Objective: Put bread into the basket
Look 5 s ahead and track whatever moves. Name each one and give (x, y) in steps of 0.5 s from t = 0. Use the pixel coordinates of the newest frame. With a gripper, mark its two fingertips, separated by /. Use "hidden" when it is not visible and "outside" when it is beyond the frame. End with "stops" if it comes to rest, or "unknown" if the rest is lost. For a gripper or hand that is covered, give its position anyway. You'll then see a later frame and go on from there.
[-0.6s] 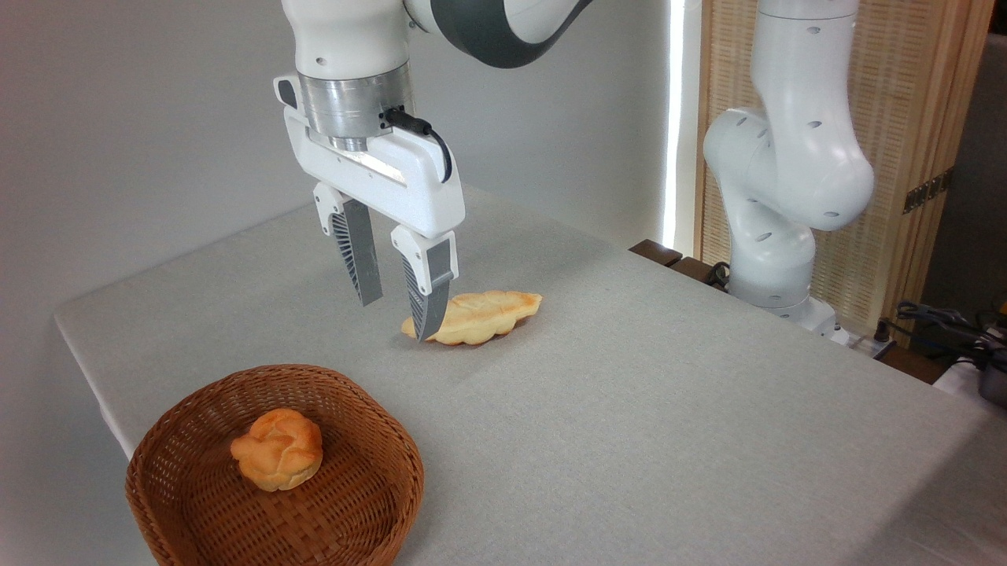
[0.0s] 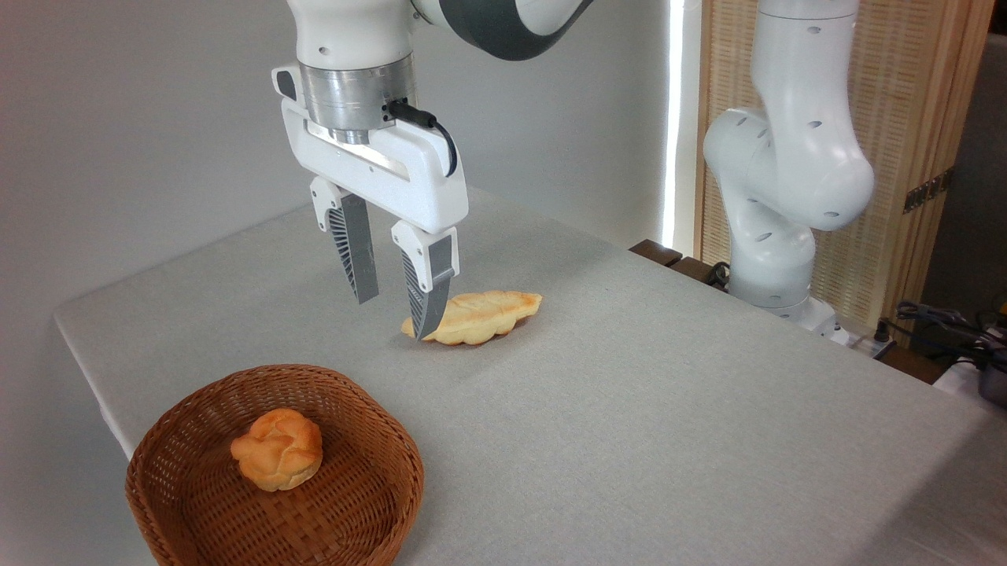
robot gripper: (367, 299)/(425, 336) (383, 295)/(436, 331) (399, 291)/(447, 326) (421, 287)/(459, 322) (457, 286)/(470, 322) (459, 299)/(467, 336) (461, 312)/(466, 346) (459, 311)/(464, 343) stops

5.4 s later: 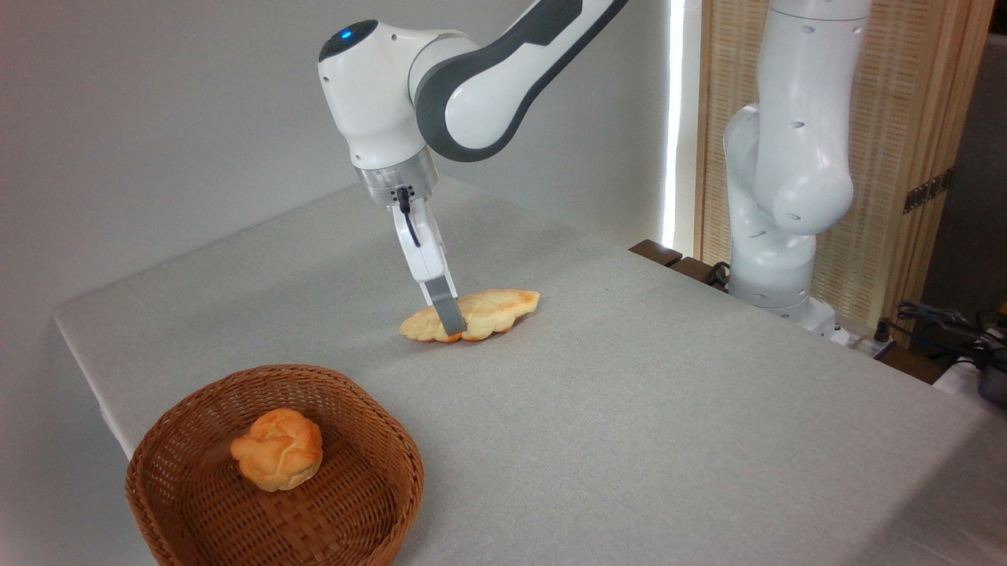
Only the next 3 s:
long pale yellow bread: (469, 314) (414, 299) (316, 344) (291, 369) (266, 395) (276, 431) (286, 468)
robot gripper: (452, 310)/(456, 332) (398, 289)/(403, 311) (294, 327)/(312, 355) (266, 351)/(290, 387) (238, 374)/(269, 418) (257, 355)/(296, 399) (277, 335)/(323, 380)

